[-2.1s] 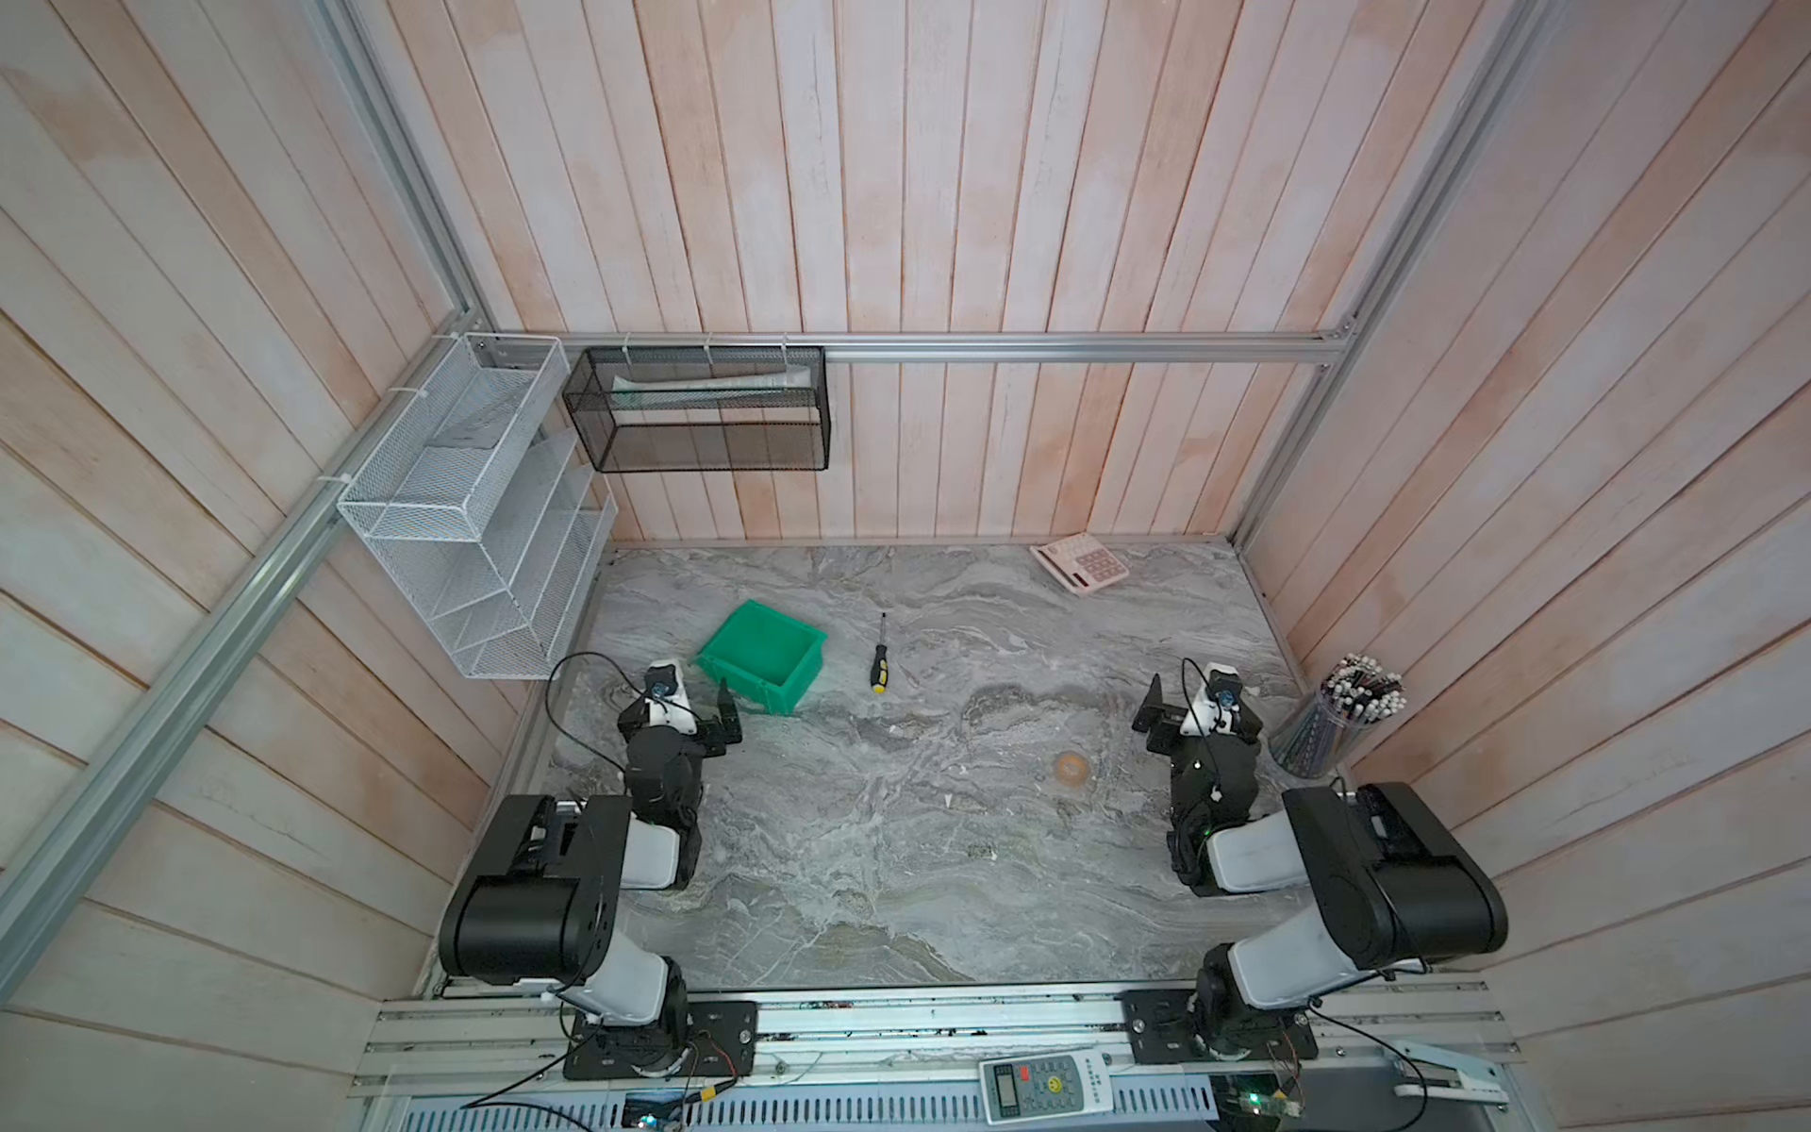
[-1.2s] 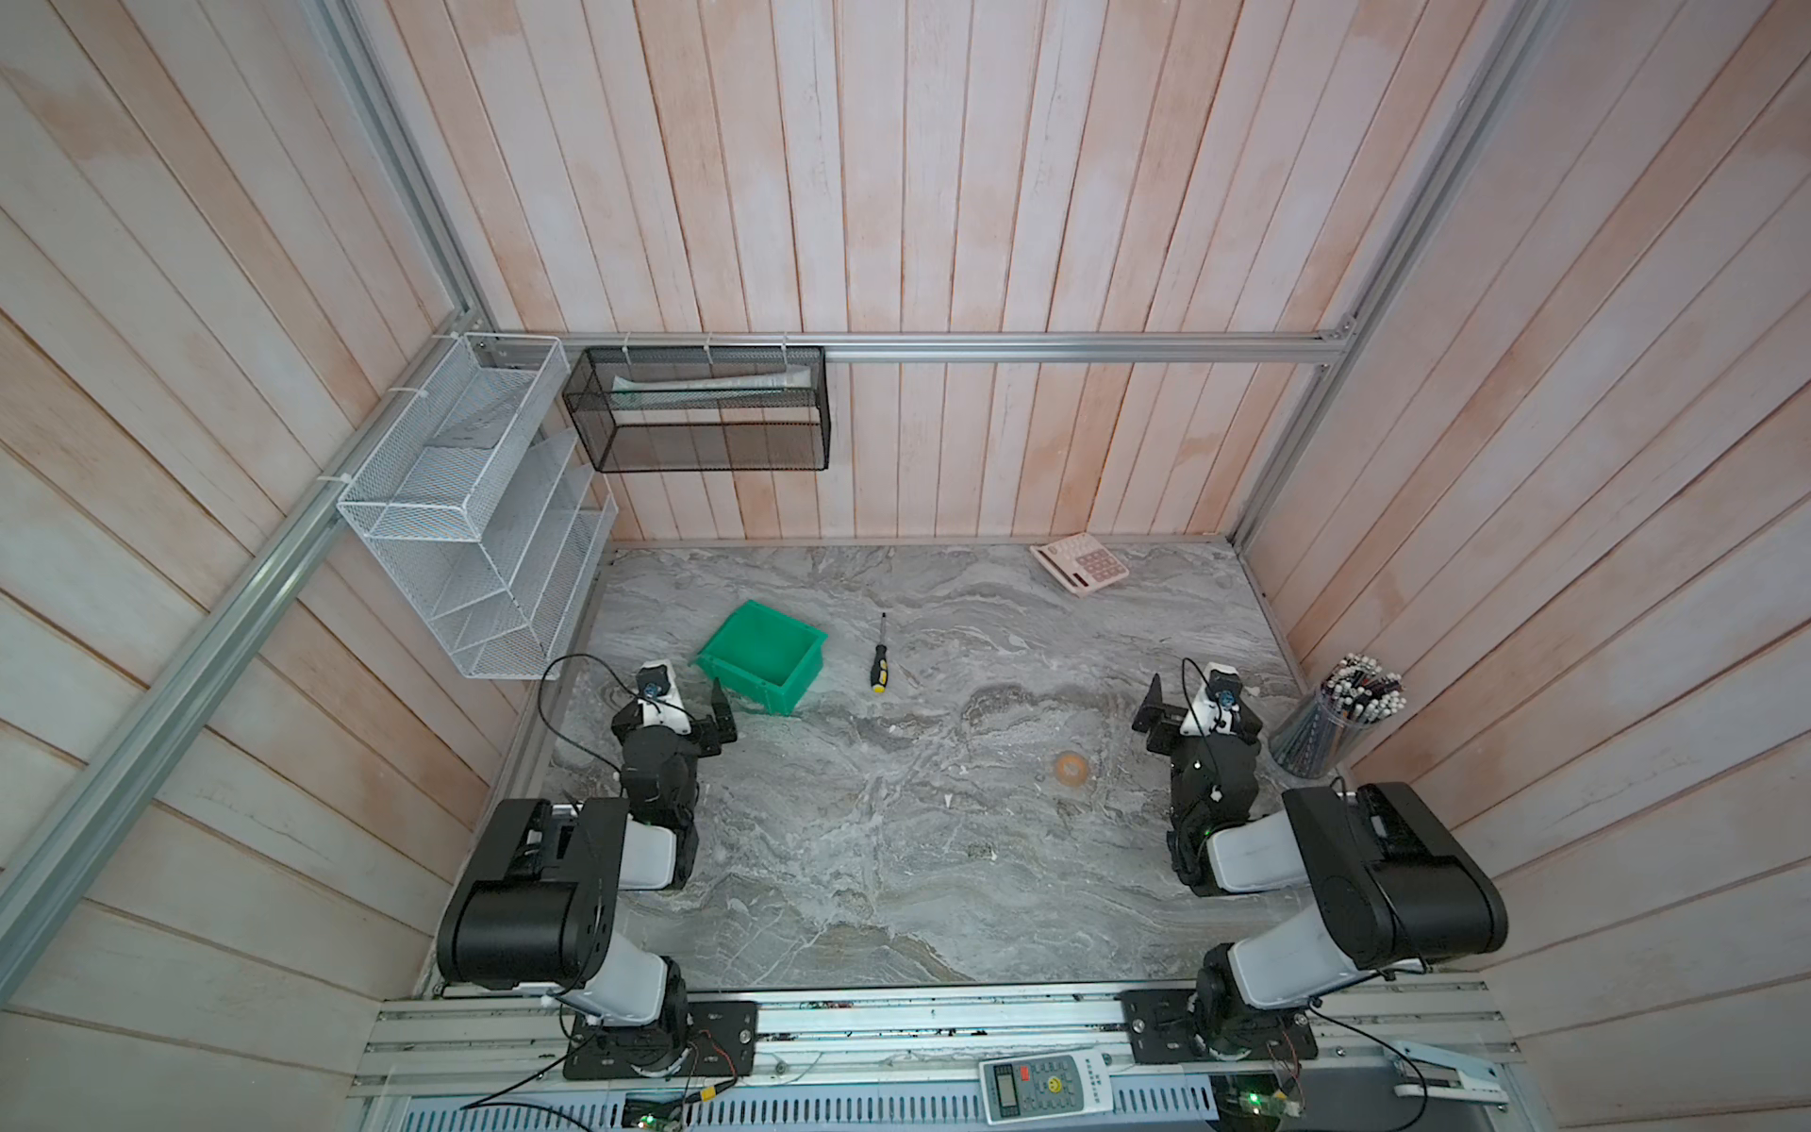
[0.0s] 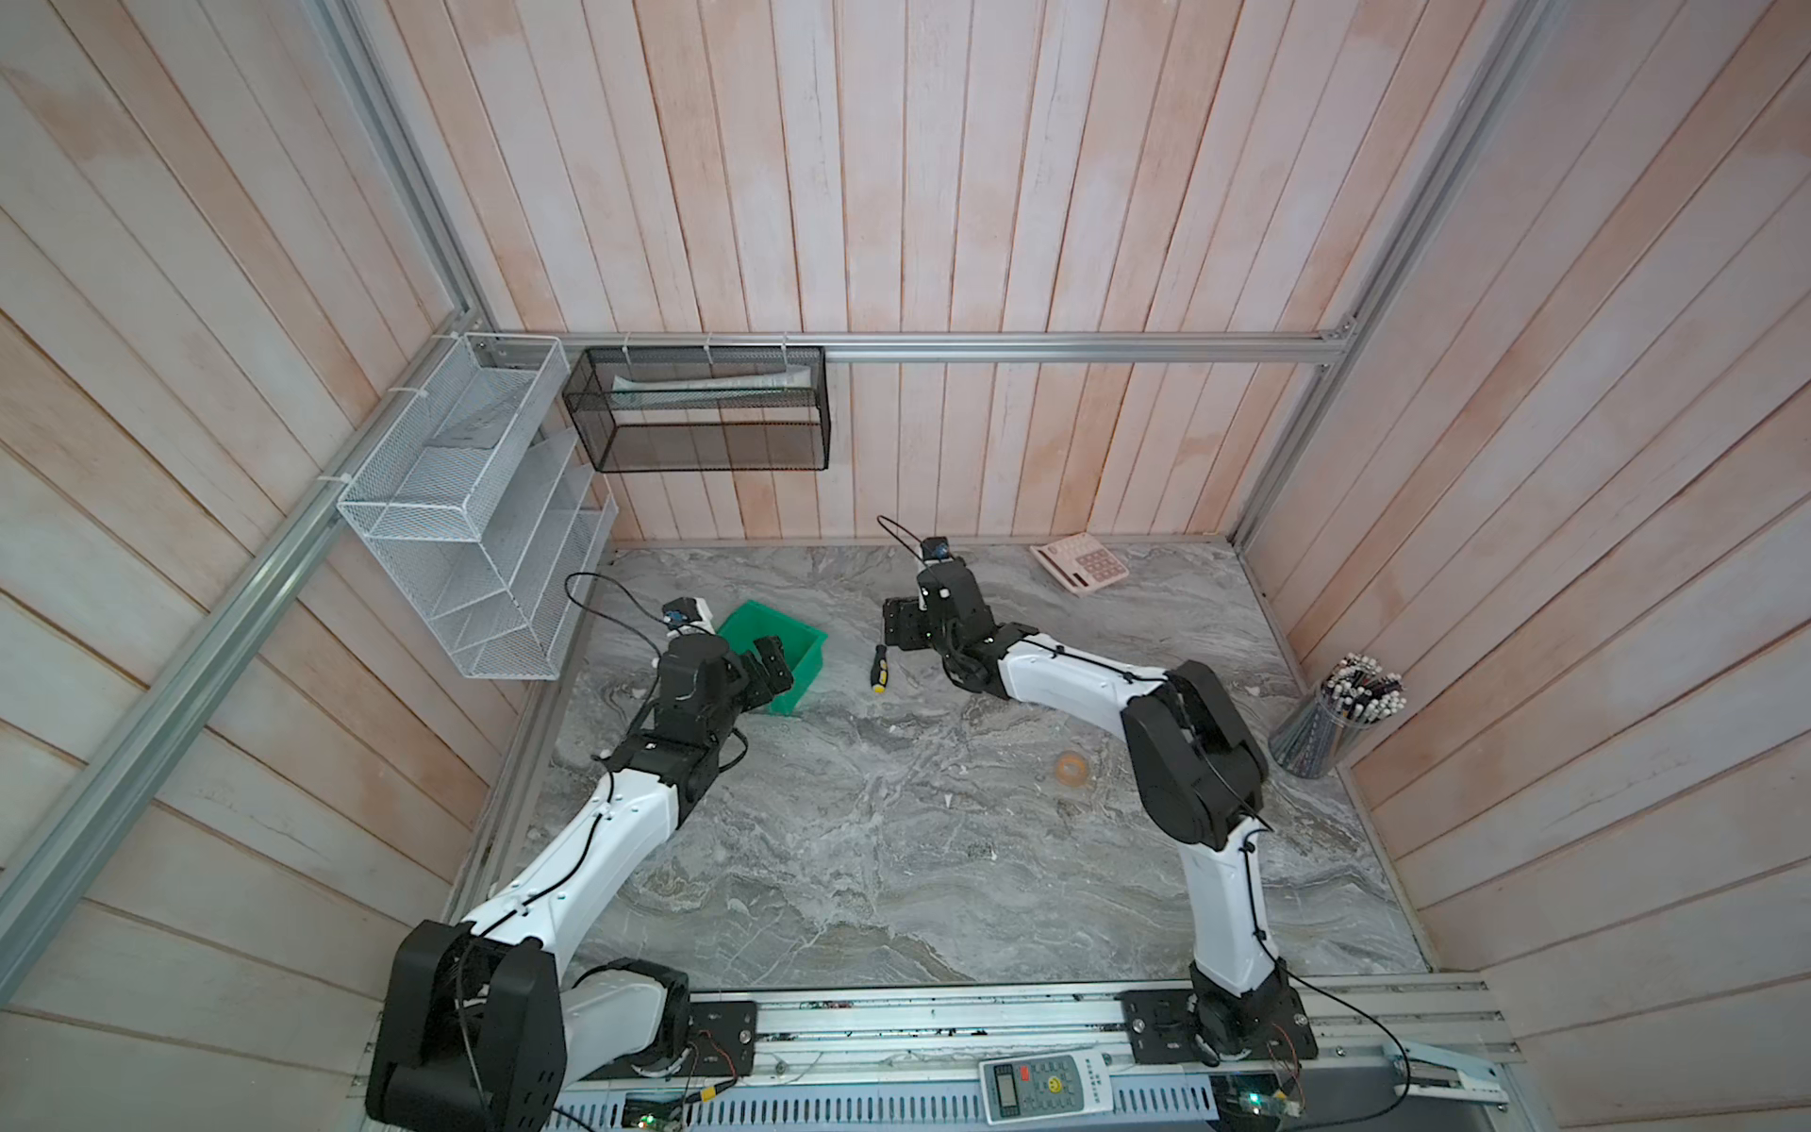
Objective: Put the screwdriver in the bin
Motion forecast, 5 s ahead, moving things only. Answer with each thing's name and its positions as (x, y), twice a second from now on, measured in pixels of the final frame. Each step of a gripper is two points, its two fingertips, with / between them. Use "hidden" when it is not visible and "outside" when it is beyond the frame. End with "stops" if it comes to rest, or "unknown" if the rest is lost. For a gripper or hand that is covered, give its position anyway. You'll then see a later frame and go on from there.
green plastic bin: (761, 654) (761, 654) (761, 654) (761, 654) (800, 673) (850, 694) stops
left gripper: (741, 648)/(775, 637) (742, 651)/(772, 649) (743, 654)/(768, 661) (744, 657)/(764, 674) (799, 678)/(819, 694) (831, 670)/(857, 681) (804, 638)/(842, 641) (785, 654)/(824, 659) (768, 668)/(808, 673) (760, 668)/(802, 671) (749, 675)/(792, 675)
right gripper: (886, 637)/(905, 642) (897, 660)/(914, 667) (908, 684)/(923, 691) (920, 707)/(931, 716) (957, 715)/(968, 723) (961, 676)/(973, 687) (918, 637)/(932, 650) (880, 679)/(892, 690) (849, 714)/(860, 722) stops

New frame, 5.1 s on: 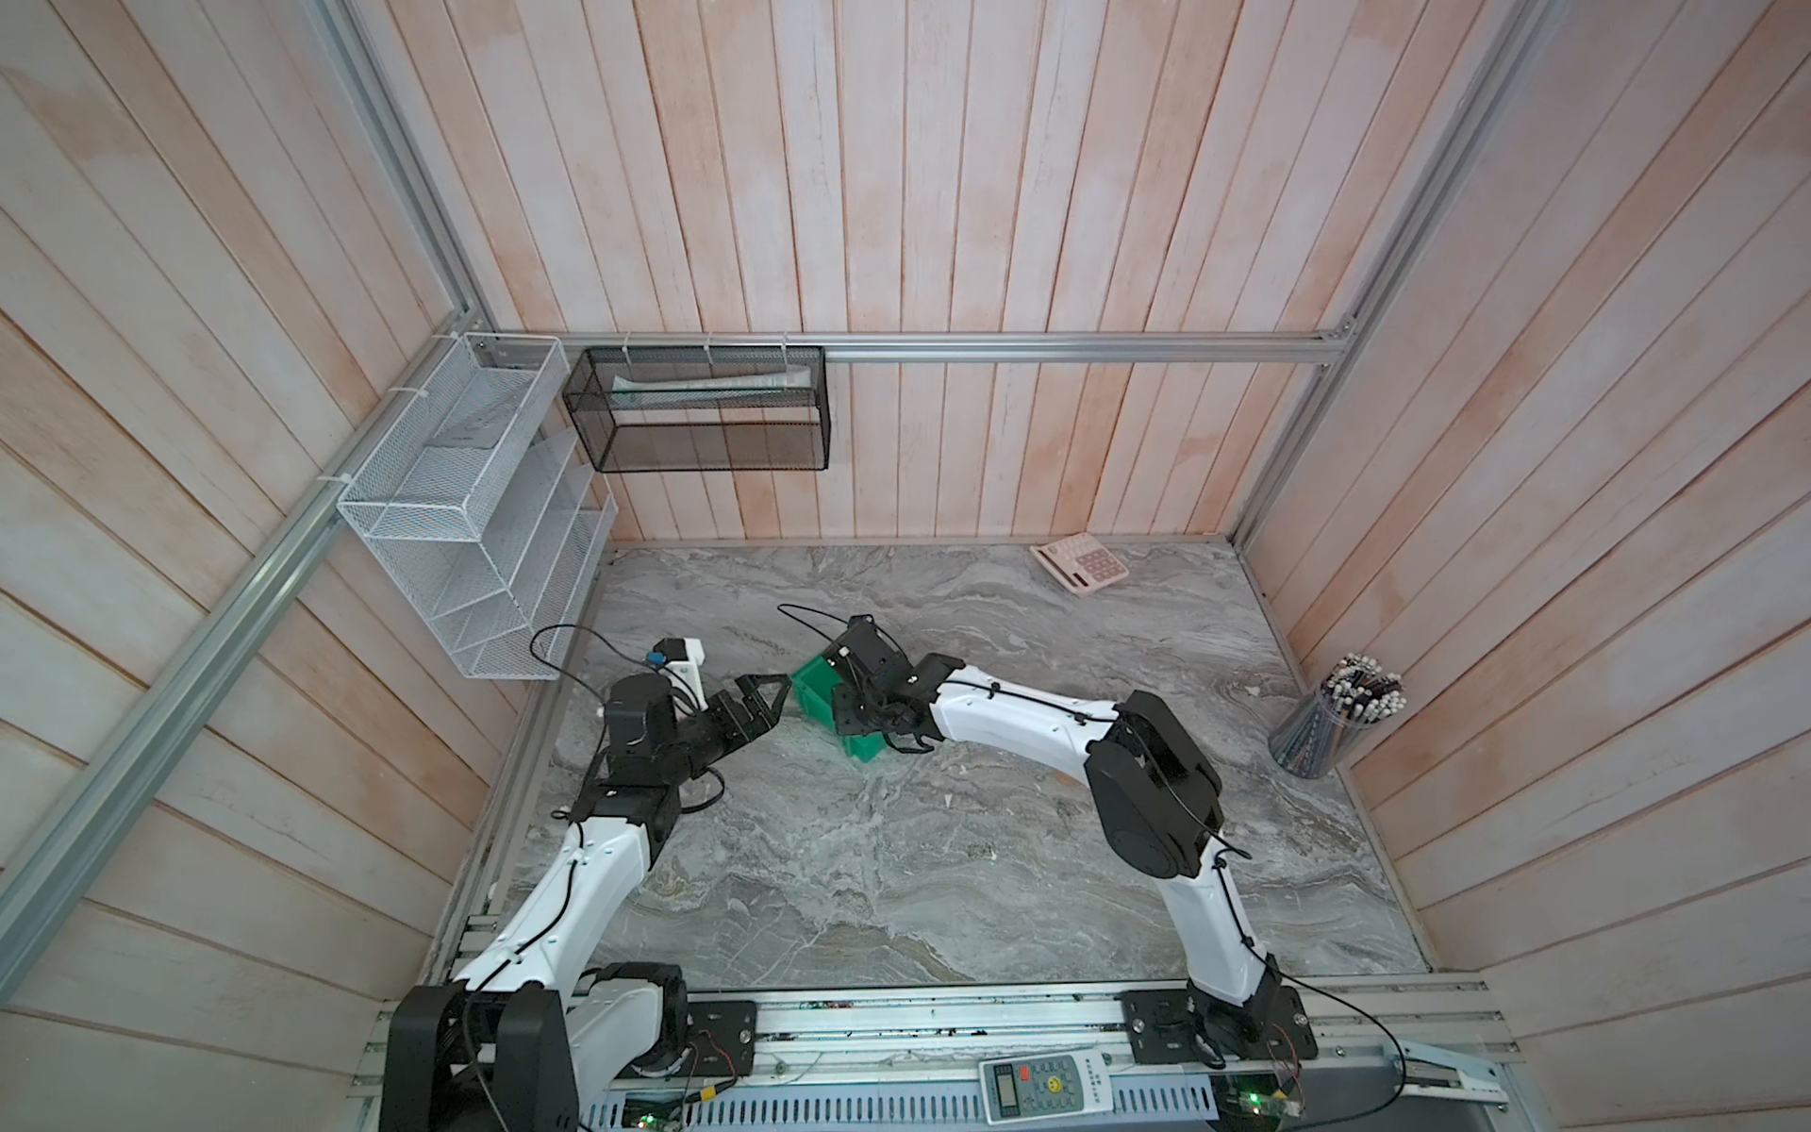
left gripper: (747, 676)/(789, 676) (741, 674)/(785, 674) (737, 674)/(782, 674) (727, 663)/(773, 659) (706, 636)/(751, 622) (639, 651)/(699, 637) (589, 676)/(654, 662) (594, 691)/(665, 671) (614, 688)/(693, 668) (634, 684)/(715, 671) (646, 683)/(728, 675)
right gripper: (840, 722)/(852, 727) (842, 724)/(856, 729) (842, 722)/(863, 732) (888, 688)/(918, 700) (1006, 610)/(1040, 619) (1174, 674)/(1245, 693) (1194, 710)/(1271, 736) (1183, 691)/(1262, 719) (1160, 708)/(1245, 730) (1183, 711)/(1263, 737) (1190, 705)/(1268, 730)

